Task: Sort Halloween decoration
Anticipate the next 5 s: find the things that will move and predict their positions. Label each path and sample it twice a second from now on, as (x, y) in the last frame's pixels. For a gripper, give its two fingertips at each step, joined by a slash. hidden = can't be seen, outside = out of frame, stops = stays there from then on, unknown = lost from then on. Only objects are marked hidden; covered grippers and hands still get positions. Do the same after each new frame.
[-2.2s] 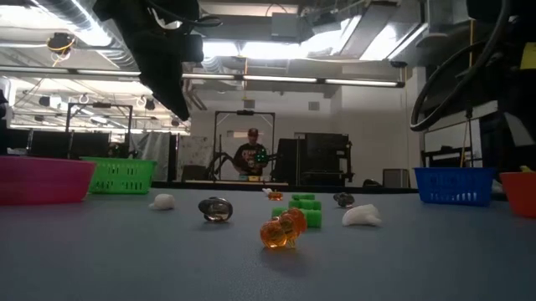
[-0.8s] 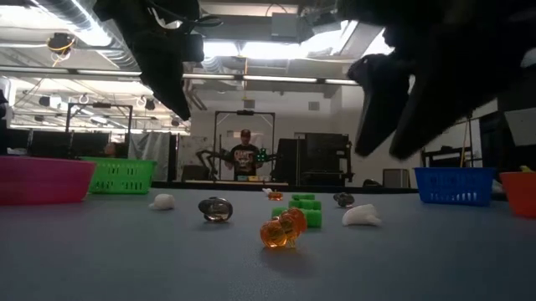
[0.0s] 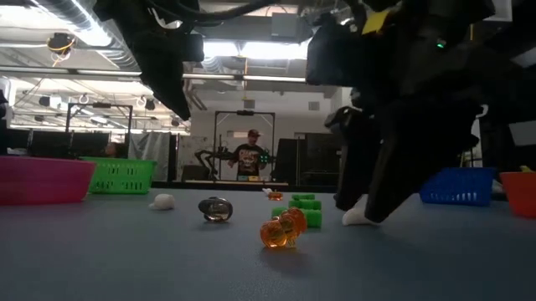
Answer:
white ghost figurine: (362, 216) (362, 216) (361, 215) (359, 214) (358, 213) (354, 214) (349, 214) (348, 215) (348, 215) (350, 215) (354, 216)
robot's right gripper: (372, 211)/(344, 203) (380, 233)/(351, 222) (380, 235)/(350, 223) (373, 232)/(355, 225) (365, 230)/(354, 225) (358, 221)/(347, 218) (348, 214)/(339, 211) (346, 212)/(337, 209) (343, 208)/(338, 207) (349, 210)/(342, 209) (357, 213)/(351, 212)

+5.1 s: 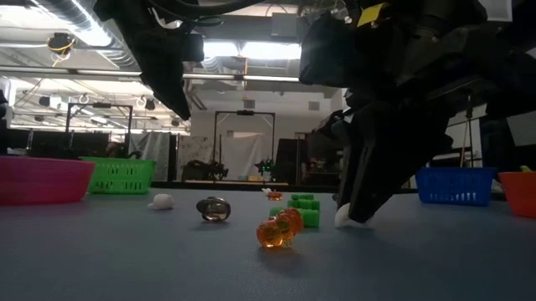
white ghost figurine: (354, 216) (366, 175) (393, 119) (405, 97) hidden hidden hidden hidden hidden hidden hidden
robot's left gripper: (189, 120)/(189, 116) (188, 121)/(188, 117) (188, 121)/(188, 117) (188, 121)/(188, 117) (188, 121)/(188, 117) (188, 121)/(188, 117) (196, 114)/(194, 107) (220, 80)/(204, 63) (237, 90)/(208, 70) (255, 125)/(231, 105) (234, 154)/(211, 146)
robot's right gripper: (357, 213)/(351, 212) (359, 169)/(352, 170) (397, 106)/(391, 107) (415, 105)/(413, 104) (455, 150)/(455, 148) (451, 150)/(451, 148) stops

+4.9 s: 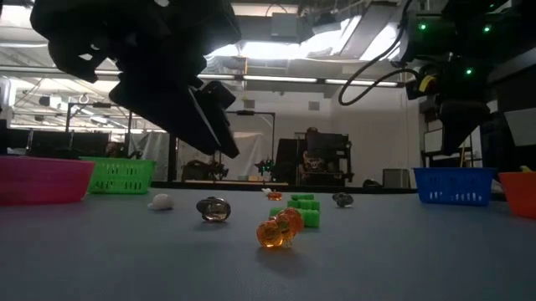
smoky translucent skull: (215, 209) (216, 209) (217, 210) (217, 211) (226, 212) (228, 212) (230, 213) stops
robot's left gripper: (234, 154)/(211, 147) (221, 217)/(189, 222) (228, 221)/(201, 227) (223, 223)/(206, 226) (219, 224)/(209, 226) (215, 225)/(207, 226) (222, 221)/(209, 223) (238, 211)/(218, 213) (245, 203)/(224, 205) (251, 218)/(229, 220) (249, 220)/(227, 222)

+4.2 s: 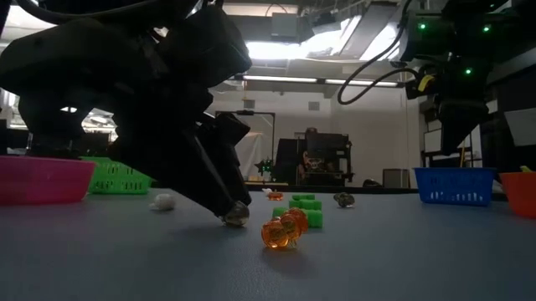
robot's left gripper: (245, 203)/(224, 204) (250, 219)/(228, 221) (248, 220)/(229, 222) (242, 222)/(232, 223) (245, 140)/(239, 137) (178, 115)/(176, 115) (149, 134)/(148, 135) (148, 134)/(148, 136) (158, 135)/(160, 135) (232, 90)/(237, 83) (283, 85)/(289, 76)

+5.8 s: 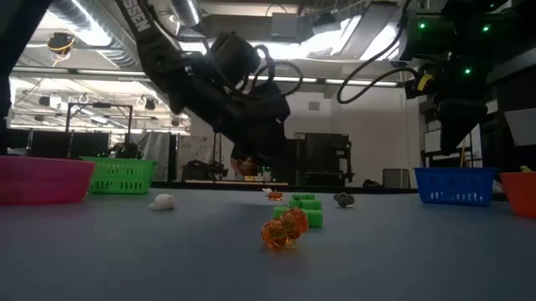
robot's left gripper: (298, 170)/(304, 166) (295, 190)/(302, 189) (300, 187)/(305, 189) (311, 200)/(317, 203) (307, 210)/(311, 212) (308, 211)/(309, 212) (306, 177)/(307, 177) (279, 84)/(280, 83) (151, 49)/(149, 45) (55, 119)/(53, 118) (37, 164)/(35, 164)

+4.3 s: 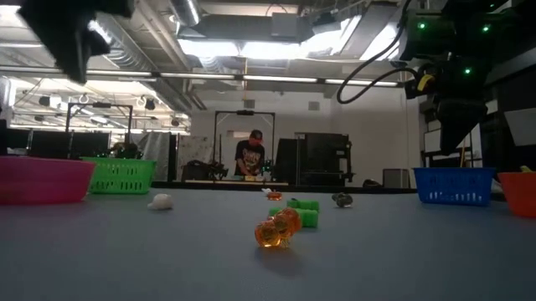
robot's left gripper: (80, 84)/(77, 82) (37, 155)/(34, 155) (39, 165)/(36, 165) (45, 165)/(38, 165) (48, 165)/(35, 165) (57, 163)/(46, 163) (60, 162)/(49, 162) (66, 161)/(56, 160) (68, 161)/(58, 159) (69, 160)/(60, 158) (75, 159)/(66, 155)
robot's right gripper: (449, 153)/(449, 146) (449, 153)/(449, 146) (449, 153)/(449, 146) (449, 153)/(449, 146) (449, 153)/(449, 146) (449, 153)/(449, 146) (428, 136)/(428, 137) (358, 80)/(359, 93) (334, 79)/(327, 93) (321, 159)/(313, 163) (312, 205)/(305, 201)

